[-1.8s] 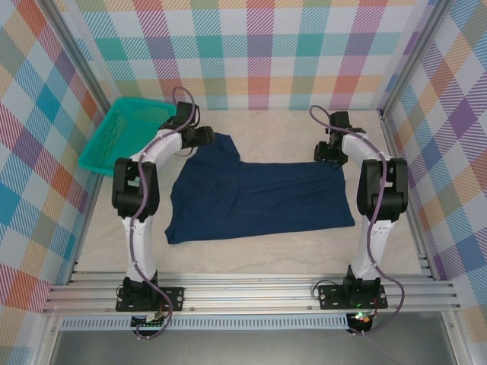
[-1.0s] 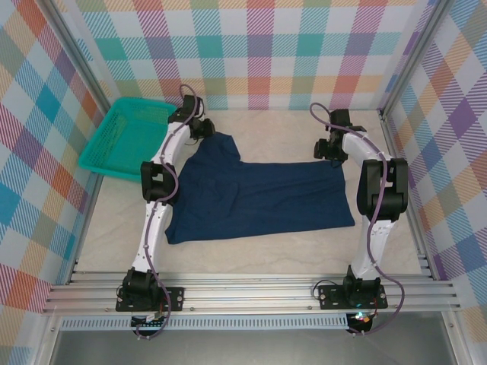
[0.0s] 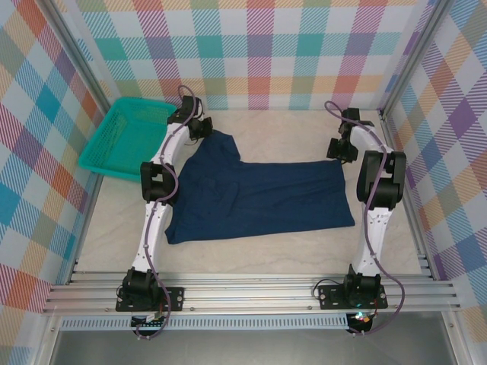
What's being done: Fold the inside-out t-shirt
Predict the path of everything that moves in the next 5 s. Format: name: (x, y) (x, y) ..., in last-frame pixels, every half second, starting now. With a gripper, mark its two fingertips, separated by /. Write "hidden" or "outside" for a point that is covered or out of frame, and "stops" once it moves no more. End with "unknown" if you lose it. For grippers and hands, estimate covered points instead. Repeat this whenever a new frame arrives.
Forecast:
navy blue t-shirt: (251, 195) (250, 190) (249, 186) (249, 184) (250, 186) (252, 190) (254, 193) (256, 196) stops
robot's left gripper: (209, 131)/(209, 131) (208, 131)/(208, 131) (196, 115)/(196, 115) (198, 112)/(198, 112) (195, 120)/(195, 120) (190, 135)/(190, 135) (182, 145)/(182, 145) (181, 163)/(181, 163) (181, 171)/(181, 171) (187, 195)/(190, 194) (188, 182)/(200, 177)
robot's right gripper: (332, 157)/(342, 160) (336, 159)/(336, 159) (334, 151)/(334, 151) (332, 146)/(332, 146) (335, 150)/(335, 150) (337, 162)/(337, 162) (341, 164)/(341, 165) (342, 170)/(342, 170) (342, 174)/(342, 174) (338, 177)/(346, 179) (302, 166)/(313, 167)

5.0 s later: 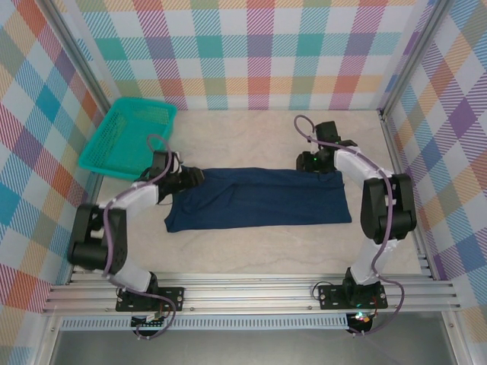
robot's left gripper: (189, 181)/(200, 177) (206, 179)/(213, 177) (219, 191)/(220, 191) (217, 200)/(227, 200) (218, 202)/(229, 204) (221, 208)/(223, 209) (231, 209)/(231, 209) (230, 207)/(239, 208) (198, 206)/(206, 202) (191, 212)/(199, 210) (185, 201)/(196, 197)
robot's right gripper: (301, 166)/(313, 167) (299, 168)/(310, 169) (301, 167)/(313, 167) (308, 170)/(320, 171) (289, 175)/(300, 175) (290, 177)/(301, 177) (290, 178)/(302, 178) (286, 179)/(297, 179) (220, 202)/(227, 203) (230, 209)/(236, 211) (272, 178)/(282, 181)

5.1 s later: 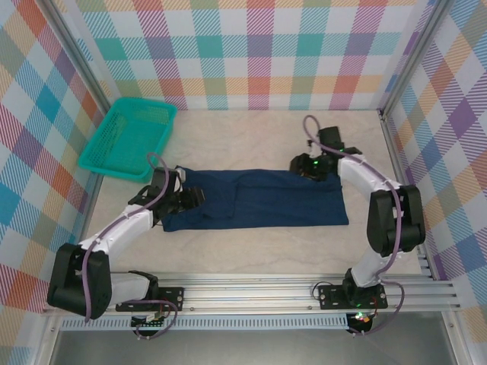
navy blue t-shirt: (254, 199) (257, 199) (260, 199) (266, 197) (266, 197) (266, 197) (268, 196) (269, 196) (247, 196) (223, 193) (222, 193)
robot's left gripper: (189, 200)/(200, 196) (202, 216)/(213, 213) (210, 218)/(221, 216) (215, 214)/(229, 215) (180, 213)/(201, 207) (184, 215)/(204, 209) (198, 210)/(211, 209) (210, 206)/(210, 206) (171, 199)/(171, 199) (159, 176)/(159, 176) (151, 165)/(151, 165)
robot's right gripper: (290, 170)/(301, 174) (314, 178)/(325, 181) (320, 177)/(331, 175) (315, 164)/(327, 160) (277, 168)/(292, 162) (268, 176)/(283, 171) (268, 177)/(283, 172) (268, 179)/(283, 174) (273, 178)/(288, 172) (276, 182)/(292, 180) (264, 201)/(277, 202)

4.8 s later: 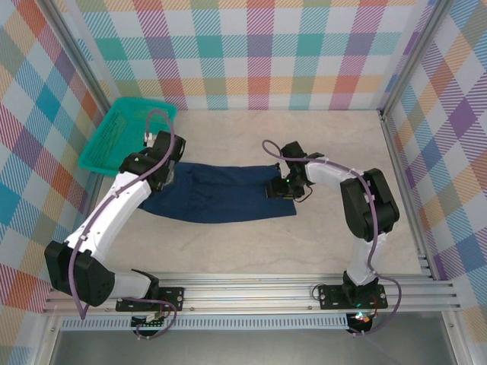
navy blue t-shirt: (216, 192) (230, 193) (241, 195) (242, 195) (242, 195) (243, 195) (245, 194) (247, 193) stops
robot's left gripper: (150, 170)/(150, 170) (183, 159)/(183, 159) (232, 170)/(232, 170) (239, 175)/(239, 175) (259, 181)/(262, 182) (270, 180)/(284, 184) (234, 193)/(250, 192) (254, 204)/(261, 203) (288, 202)/(299, 203) (238, 181)/(253, 181) (221, 203)/(235, 202)
robot's right gripper: (270, 196)/(283, 196) (262, 197)/(274, 199) (284, 190)/(296, 194) (286, 191)/(298, 195) (295, 190)/(308, 194) (302, 193)/(316, 198) (269, 178)/(284, 179) (275, 165)/(280, 165) (288, 162)/(298, 164) (283, 195)/(295, 197) (271, 205)/(281, 207)

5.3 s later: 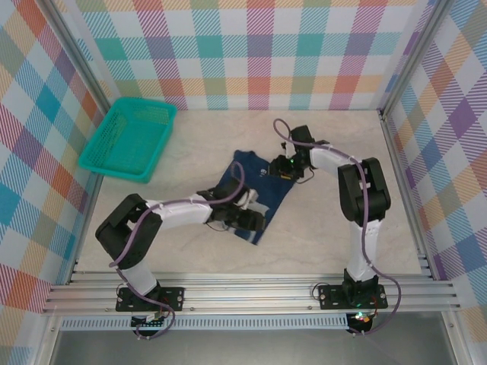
navy blue t-shirt: (252, 195) (251, 198) (250, 202) (249, 204) (249, 203) (247, 191) (245, 140) (249, 156) (251, 183) (250, 180) (250, 178)
robot's left gripper: (247, 223)/(260, 225) (228, 181)/(244, 179) (220, 172)/(236, 168) (226, 174)/(236, 171) (229, 174)/(232, 173) (232, 166)/(232, 166) (220, 104)/(220, 104) (223, 167)/(223, 167) (222, 178)/(222, 178) (215, 172)/(223, 170) (208, 170)/(222, 166)
robot's right gripper: (271, 174)/(281, 176) (281, 159)/(295, 161) (279, 172)/(294, 175) (271, 171)/(281, 174) (269, 171)/(273, 172) (267, 163)/(269, 164) (268, 94)/(269, 94) (269, 154)/(270, 154) (266, 159)/(267, 159) (263, 154)/(271, 155) (272, 156)/(288, 156)

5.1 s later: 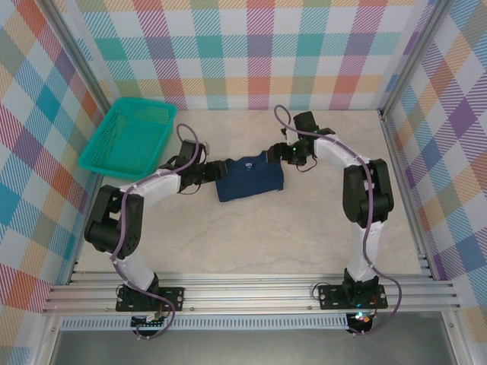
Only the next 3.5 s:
navy blue t-shirt: (250, 177) (247, 178) (262, 167) (289, 153) (316, 142) (337, 134) stops
robot's left gripper: (208, 173)/(222, 170) (210, 184)/(218, 182) (203, 184)/(215, 181) (190, 176)/(203, 172) (187, 180)/(201, 175) (140, 184)/(168, 174) (142, 193)/(168, 186) (151, 183)/(177, 179)
robot's right gripper: (270, 160)/(285, 161) (261, 170)/(271, 173) (266, 167)/(267, 167) (343, 128)/(344, 128) (347, 130)/(363, 128) (323, 159)/(350, 161) (322, 182)/(348, 183) (325, 176)/(351, 177)

